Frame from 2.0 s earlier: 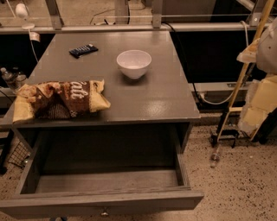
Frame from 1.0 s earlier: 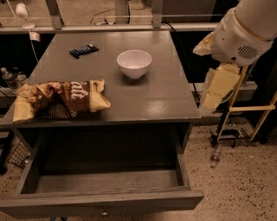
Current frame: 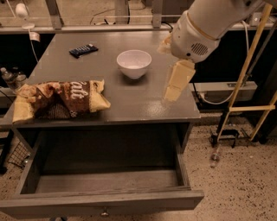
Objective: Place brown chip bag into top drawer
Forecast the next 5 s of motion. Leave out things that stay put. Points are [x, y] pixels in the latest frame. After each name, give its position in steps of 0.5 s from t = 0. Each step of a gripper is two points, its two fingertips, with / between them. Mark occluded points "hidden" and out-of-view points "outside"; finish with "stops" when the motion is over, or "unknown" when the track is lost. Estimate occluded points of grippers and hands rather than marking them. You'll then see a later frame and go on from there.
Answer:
brown chip bag: [61, 100] [61, 100] [61, 100] [61, 100] [61, 100] [61, 101] [60, 99] [78, 96] [101, 101] [112, 113] [109, 127]
robot gripper with yellow fingers: [167, 104]/[158, 50] [138, 101]/[134, 54] [109, 99]/[109, 57] [86, 98]/[89, 62] [76, 101]/[79, 71] [65, 105]/[70, 79] [64, 101]/[66, 90] [83, 95]/[85, 88] [106, 100]/[108, 94] [118, 113]/[120, 107] [117, 126]/[118, 120]

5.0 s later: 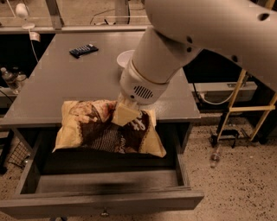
brown chip bag: [109, 127] [104, 136] [100, 145] [96, 151] [95, 154] [95, 158] [95, 163] [95, 162] [95, 159] [94, 156] [94, 156]
robot gripper with yellow fingers: [117, 126]/[118, 120] [112, 135]/[113, 128] [107, 143]/[108, 137] [103, 150]/[105, 144] [102, 153]/[104, 147] [101, 157]/[103, 151] [100, 161]/[102, 155] [101, 161]/[102, 155] [101, 158]/[102, 152] [100, 156]/[102, 150] [100, 157]/[102, 150]

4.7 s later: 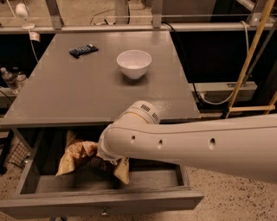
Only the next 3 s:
brown chip bag: [94, 156] [94, 156] [96, 165] stops
robot gripper with yellow fingers: [100, 156]/[102, 150] [100, 158]/[102, 150] [95, 170]/[104, 146] [93, 177]/[105, 142] [101, 176]/[112, 143] [116, 171]/[122, 145] [130, 165]/[132, 148]

